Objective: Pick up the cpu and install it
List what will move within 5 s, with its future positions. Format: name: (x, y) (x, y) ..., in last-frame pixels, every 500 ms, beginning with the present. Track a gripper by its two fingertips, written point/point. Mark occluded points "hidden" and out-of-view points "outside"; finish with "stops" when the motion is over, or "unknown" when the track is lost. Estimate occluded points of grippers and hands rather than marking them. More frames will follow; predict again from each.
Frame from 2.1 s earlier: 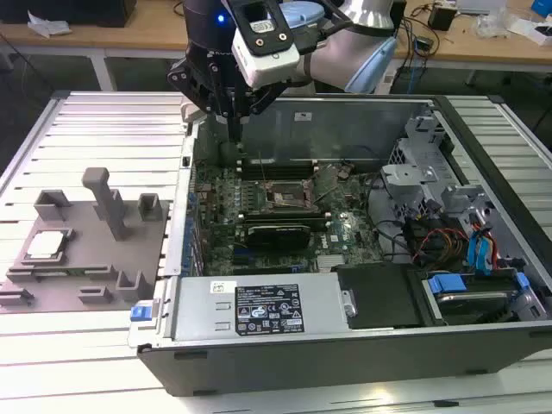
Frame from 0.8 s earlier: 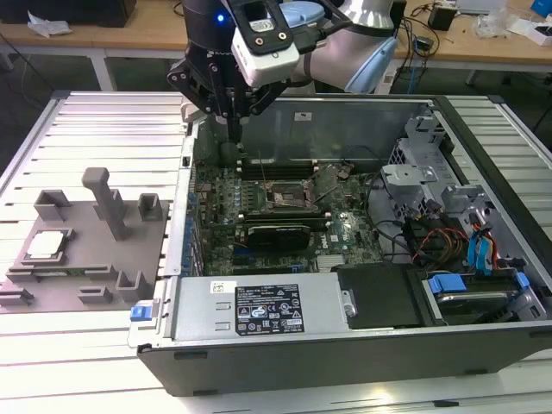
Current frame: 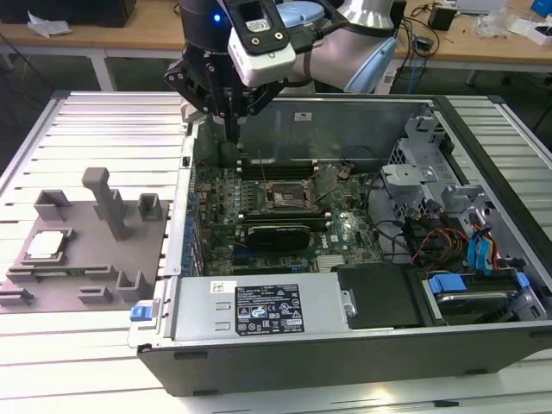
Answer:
gripper: (234, 142)/(233, 142) (230, 142)/(229, 142) (223, 142)/(222, 142) (216, 142)/(215, 142) (209, 143)/(208, 143) (203, 143)/(202, 143) (197, 143)/(197, 143) (190, 143)/(190, 143) (182, 143)/(182, 143) (174, 143)/(174, 143) (160, 143)/(160, 143)

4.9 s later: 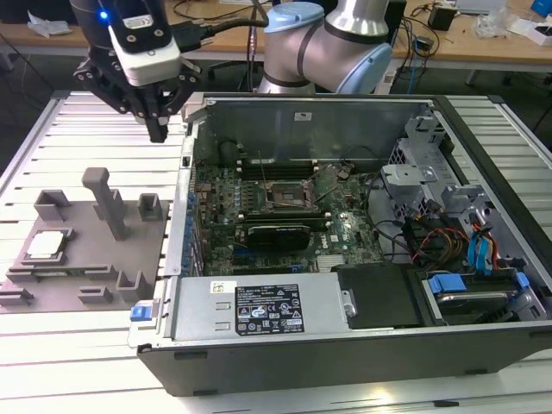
gripper: (163, 143)/(163, 143) (149, 143)/(149, 143) (137, 143)/(136, 143) (123, 144)/(123, 144) (112, 144)/(112, 144) (96, 144)/(96, 144) (82, 144)/(81, 144) (70, 144)/(69, 144) (56, 144)/(56, 144) (41, 144)/(41, 144) (29, 145)/(29, 145)

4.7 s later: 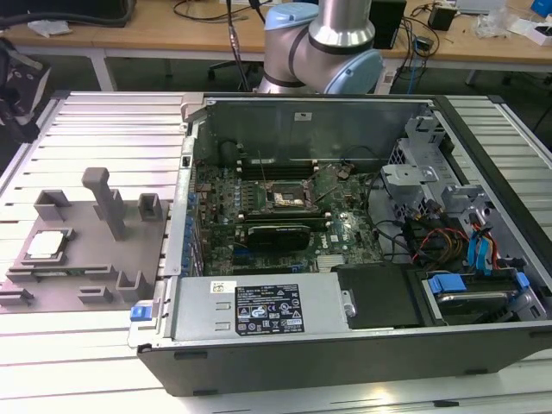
gripper: (36, 145)/(36, 145) (23, 145)/(22, 145) (12, 145)/(11, 145) (14, 152)/(13, 152) (18, 159)/(18, 159) (22, 164)/(22, 164) (26, 170)/(25, 170) (29, 177)/(29, 177) (32, 184)/(32, 184) (34, 189)/(34, 189) (34, 189)/(34, 189)

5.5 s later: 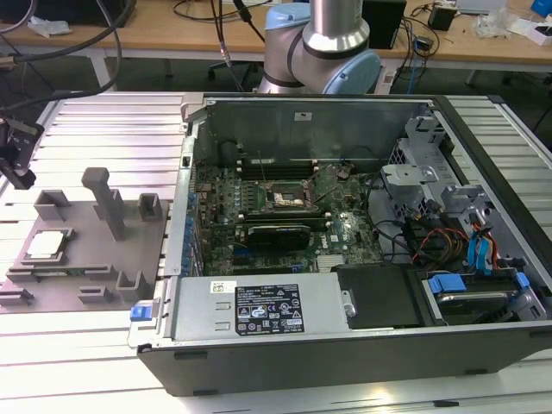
gripper: (34, 189)/(34, 189) (36, 192)/(35, 192) (39, 198)/(39, 198) (43, 204)/(42, 204) (44, 210)/(43, 210) (43, 217)/(43, 217) (42, 225)/(41, 225) (45, 233)/(44, 233) (47, 236)/(46, 236) (47, 240)/(47, 240) (49, 243)/(48, 243)

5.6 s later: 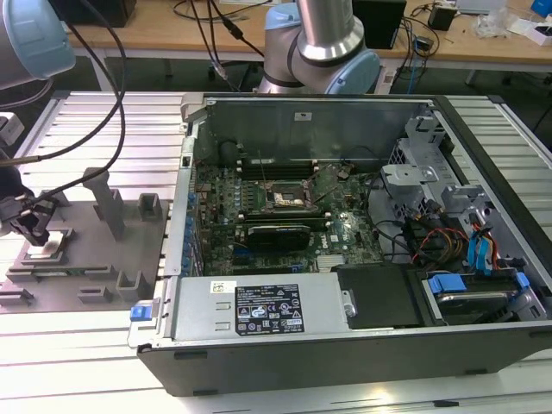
gripper: (49, 243)/(48, 243) (55, 243)/(42, 243) (62, 243)/(34, 243) (64, 243)/(31, 242) (64, 244)/(32, 243) (64, 244)/(33, 244) (65, 245)/(33, 244) stops

